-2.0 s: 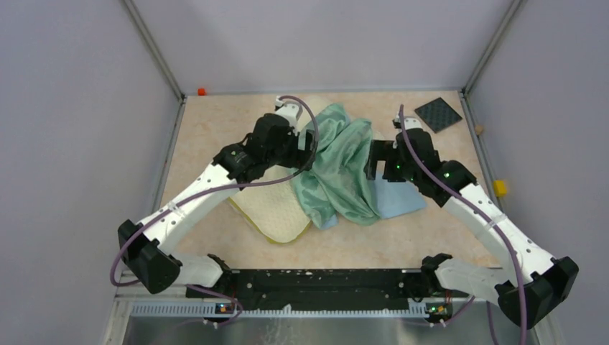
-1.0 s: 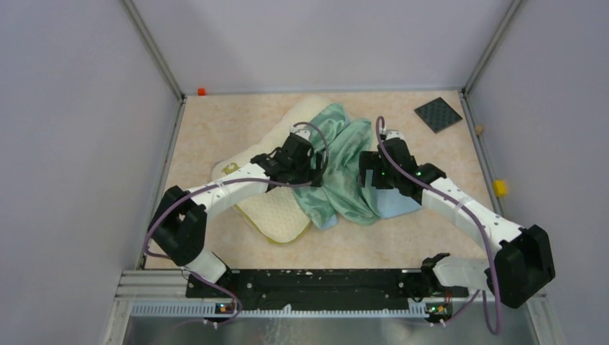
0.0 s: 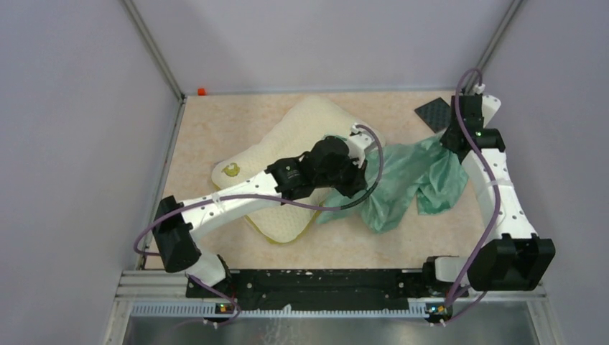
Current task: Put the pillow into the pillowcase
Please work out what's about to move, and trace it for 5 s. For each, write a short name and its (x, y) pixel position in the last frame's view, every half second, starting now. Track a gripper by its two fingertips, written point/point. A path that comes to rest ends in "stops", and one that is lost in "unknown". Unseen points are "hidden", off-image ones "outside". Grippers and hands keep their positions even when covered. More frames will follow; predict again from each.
cream pillow with yellow edge: (299, 167) (299, 167) (298, 165) (296, 156) (270, 124) (263, 115) stops
blue and green pillowcase: (401, 178) (385, 203) (383, 202) (383, 200) (383, 200) (378, 203) (372, 206) (372, 206) (369, 200) (360, 124) (355, 126)
robot's left gripper: (363, 183)/(365, 184) (297, 161)/(325, 163) (278, 162)/(304, 160) (291, 168)/(291, 168) (249, 110)/(259, 107) (254, 122)/(278, 116) (285, 178)/(309, 178) (287, 183)/(308, 182) (301, 178)/(301, 178) (308, 53)/(308, 53) (291, 121)/(291, 121)
robot's right gripper: (453, 143)/(454, 143) (398, 136)/(423, 142) (344, 148)/(368, 145) (348, 154)/(352, 153) (358, 148)/(359, 148) (318, 151)/(338, 146) (364, 134)/(385, 135) (376, 154)/(396, 154) (381, 161)/(381, 161) (411, 49)/(412, 49) (411, 115)/(411, 115)

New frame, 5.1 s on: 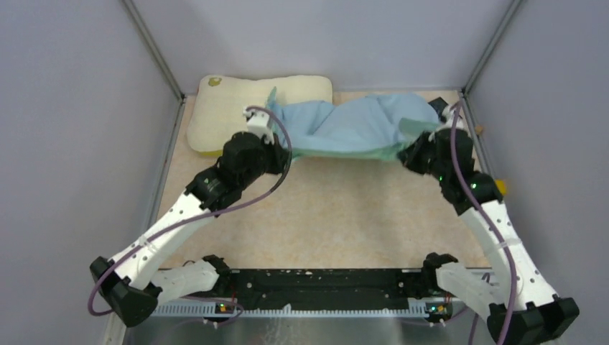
blue and green pillowcase: (354, 127) (336, 173) (336, 174) (336, 175) (335, 175) (343, 172) (344, 176) stops
robot's left gripper: (288, 151)/(288, 151) (262, 194)/(284, 194) (271, 193)/(293, 193) (254, 198)/(276, 197) (261, 207)/(271, 206) (283, 219)/(283, 219) (273, 199)/(292, 199) (280, 224)/(298, 228) (267, 228)/(270, 227) (232, 230)/(252, 217) (244, 199)/(269, 192)
robot's right gripper: (401, 153)/(402, 153) (398, 174)/(416, 183) (380, 178)/(396, 182) (383, 180)/(388, 181) (395, 180)/(396, 180) (454, 186)/(454, 186) (434, 174)/(451, 187) (381, 175)/(401, 182) (368, 189)/(388, 194) (373, 186)/(393, 191) (370, 185)/(391, 189)

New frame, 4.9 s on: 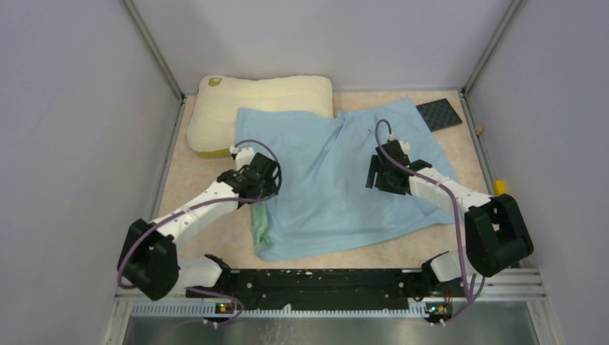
blue and green pillowcase: (341, 179) (339, 179) (333, 182) (333, 182) (333, 182) (329, 185) (321, 194) (316, 202) stops
robot's left gripper: (242, 199)/(267, 191) (215, 214)/(236, 203) (200, 210)/(216, 198) (234, 175)/(259, 169) (279, 185)/(301, 181) (286, 201)/(287, 200) (236, 215)/(236, 215) (242, 160)/(268, 150) (252, 129)/(276, 124) (251, 152)/(252, 151) (248, 177)/(248, 177)
robot's right gripper: (371, 185)/(391, 189) (370, 186)/(390, 190) (383, 182)/(403, 188) (420, 175)/(440, 186) (379, 170)/(401, 175) (371, 191)/(385, 192) (351, 218)/(352, 218) (338, 166)/(361, 165) (320, 110)/(338, 112) (316, 122)/(321, 123) (309, 88)/(310, 88)

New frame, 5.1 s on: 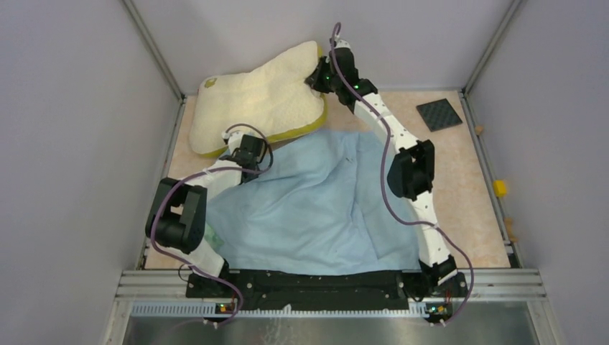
cream pillow with yellow edge: (263, 104) (313, 83) (374, 100) (386, 132) (407, 166) (407, 166) (408, 164) (413, 177) (420, 200) (422, 208) (421, 210)
blue and green pillowcase: (314, 206) (310, 203) (290, 197) (279, 189) stops
robot's left gripper: (248, 175)/(248, 175) (226, 160)/(226, 160) (208, 131)/(213, 129) (240, 124)/(263, 118) (290, 129)/(313, 128) (329, 106)/(352, 110) (356, 124)/(356, 124) (361, 125)/(361, 125) (354, 181)/(354, 181) (319, 185)/(340, 187) (289, 175)/(312, 172)
robot's right gripper: (308, 81)/(309, 81) (340, 45)/(341, 45) (430, 108)/(446, 114) (420, 128)/(450, 136) (440, 105)/(473, 118) (385, 137)/(411, 144) (388, 142)/(388, 142) (401, 129)/(401, 129) (394, 177)/(402, 179) (371, 150)/(393, 153) (350, 171)/(364, 171)

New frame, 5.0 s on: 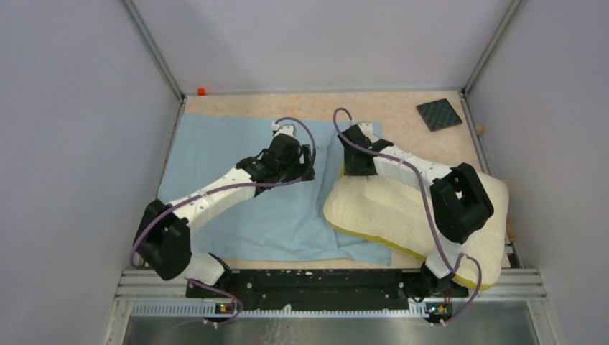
cream pillow with yellow edge: (421, 210) (422, 197) (415, 186) (406, 179) (404, 190) (401, 195) (396, 196) (385, 188) (379, 185) stops
robot's left gripper: (290, 174)/(313, 172) (307, 177)/(327, 179) (312, 177)/(312, 177) (307, 173)/(307, 173) (308, 163)/(308, 163) (300, 156)/(300, 156) (297, 159)/(297, 159) (311, 169)/(311, 169) (302, 191)/(302, 191) (295, 197)/(295, 197) (294, 197)/(294, 197)
robot's right gripper: (351, 171)/(363, 171) (376, 151)/(377, 151) (369, 118)/(370, 119) (353, 161)/(354, 161) (340, 187)/(341, 187) (339, 191)/(340, 191) (338, 201)/(338, 201) (329, 179)/(330, 179) (318, 166)/(319, 166) (312, 162)/(331, 157) (309, 224)/(326, 212)

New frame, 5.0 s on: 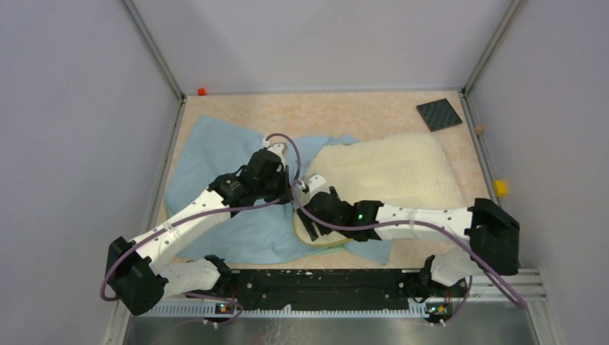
cream pillow with yellow edge: (379, 186) (380, 183) (380, 180) (380, 177) (389, 176) (390, 176) (389, 176) (387, 177) (387, 183) (383, 189) (383, 189)
robot's left gripper: (294, 197)/(294, 197) (296, 201)/(296, 201) (304, 196)/(304, 196) (314, 178)/(314, 178) (318, 182)/(318, 182) (331, 182)/(333, 182) (315, 139)/(337, 141) (319, 146)/(326, 148) (342, 138)/(343, 139) (347, 135)/(358, 137) (306, 187)/(326, 190)
robot's right gripper: (308, 225)/(326, 212) (323, 192)/(324, 192) (315, 192)/(315, 192) (312, 190)/(322, 189) (333, 172)/(341, 172) (358, 161)/(376, 163) (351, 174)/(365, 174) (352, 173)/(352, 173) (353, 171)/(353, 171) (345, 167)/(355, 169) (338, 198)/(363, 191)

